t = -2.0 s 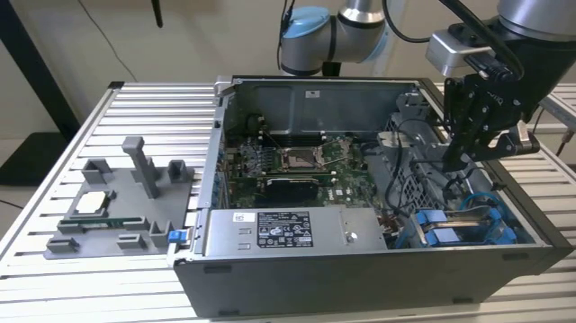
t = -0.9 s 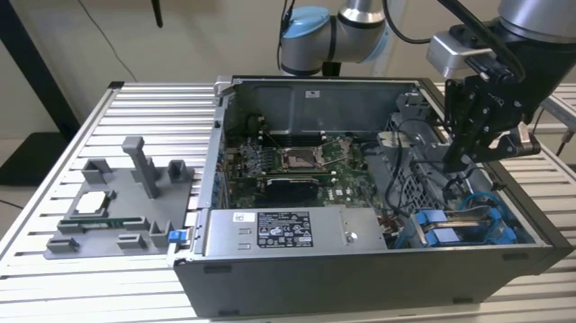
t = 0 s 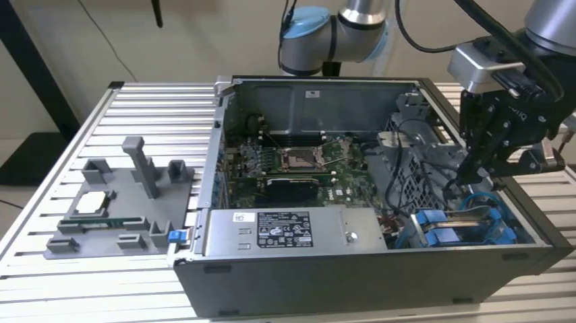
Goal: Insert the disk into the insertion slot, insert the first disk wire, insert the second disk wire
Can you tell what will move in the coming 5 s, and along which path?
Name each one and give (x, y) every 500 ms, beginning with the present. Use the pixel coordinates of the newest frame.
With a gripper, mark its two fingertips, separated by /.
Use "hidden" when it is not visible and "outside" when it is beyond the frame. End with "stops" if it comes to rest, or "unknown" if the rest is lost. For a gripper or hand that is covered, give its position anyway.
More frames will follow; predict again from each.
black disk power cable: (436, 166) (439, 169) (443, 171) (445, 173) stops
gripper: (465, 180)/(465, 180) (472, 188)/(472, 188) (478, 196)/(478, 196) (481, 201)/(481, 201) (482, 203)/(482, 203) (482, 204)/(482, 204) (482, 204)/(482, 204) (482, 204)/(482, 204) (478, 205)/(478, 205) (472, 206)/(472, 206) (478, 206)/(478, 206)

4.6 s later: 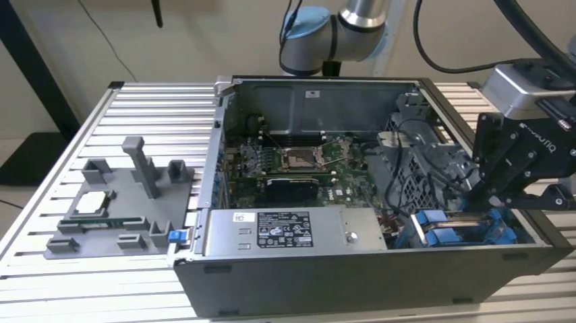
black disk power cable: (443, 176) (446, 176) (448, 177) stops
gripper: (473, 206)/(473, 206) (479, 206)/(479, 206) (484, 209)/(484, 209) (488, 214)/(488, 214) (492, 220)/(492, 220) (495, 224)/(495, 224) (495, 225)/(495, 225) (495, 225)/(495, 225) (489, 218)/(489, 218) (483, 210)/(483, 210) (483, 205)/(483, 205)

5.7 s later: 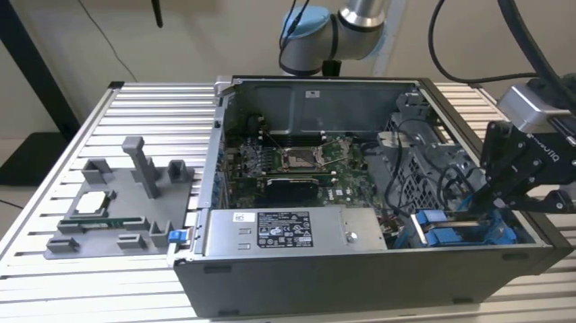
gripper: (478, 205)/(478, 205) (476, 207)/(476, 207) (476, 207)/(476, 207) (476, 207)/(476, 207) (475, 208)/(475, 208) (475, 208)/(475, 208) (475, 209)/(475, 209) (473, 211)/(473, 211) (463, 182)/(496, 235) (466, 176)/(500, 230) (470, 169)/(506, 223)

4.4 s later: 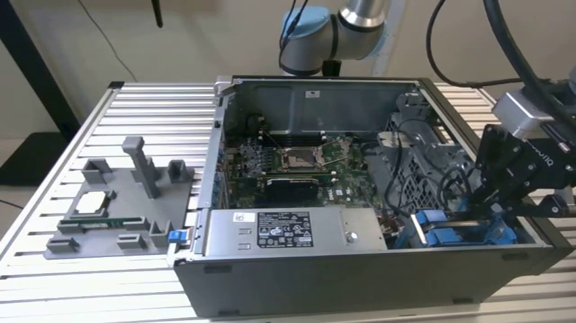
gripper: (465, 178)/(499, 231) (469, 170)/(505, 225) (473, 164)/(509, 219) (476, 160)/(513, 215) (476, 158)/(514, 213) (476, 158)/(514, 213) (476, 158)/(514, 213) (477, 156)/(515, 212) (479, 156)/(517, 211) (484, 156)/(522, 211) (488, 155)/(528, 211)

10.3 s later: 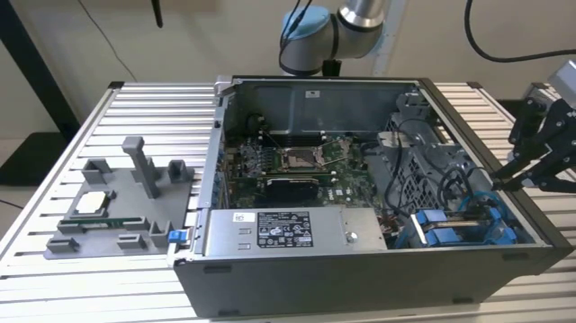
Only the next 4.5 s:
gripper: (493, 153)/(525, 208) (491, 153)/(522, 207) (498, 182)/(498, 182) (498, 183)/(498, 183) (497, 183)/(497, 183) (494, 170)/(507, 193) (490, 152)/(520, 207) stops

